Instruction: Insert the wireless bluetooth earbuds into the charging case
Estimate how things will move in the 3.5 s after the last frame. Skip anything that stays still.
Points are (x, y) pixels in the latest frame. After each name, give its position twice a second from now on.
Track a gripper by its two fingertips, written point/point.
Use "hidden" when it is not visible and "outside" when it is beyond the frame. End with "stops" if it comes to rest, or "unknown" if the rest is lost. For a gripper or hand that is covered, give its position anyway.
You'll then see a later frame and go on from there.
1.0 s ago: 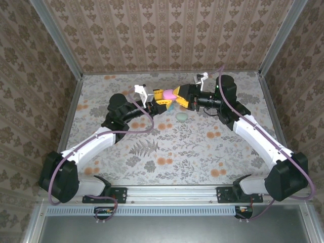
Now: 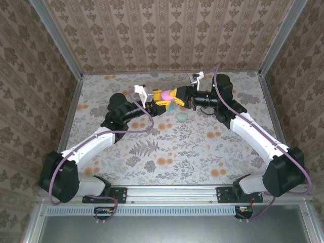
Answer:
pink earbud charging case: (168, 95) (172, 114) (176, 133) stops
robot's left gripper: (167, 95)/(170, 101) (157, 95)/(166, 107) (152, 92)/(162, 104) (151, 92)/(162, 104) (146, 90)/(160, 102) (109, 100)/(128, 100) (90, 113)/(108, 110) (97, 120)/(114, 119)
robot's right gripper: (170, 95)/(171, 97) (180, 107)/(182, 110) (176, 130)/(179, 132) (176, 132)/(180, 135) (184, 128)/(194, 132) (219, 111)/(237, 115) (209, 117)/(225, 114) (216, 114)/(233, 113)

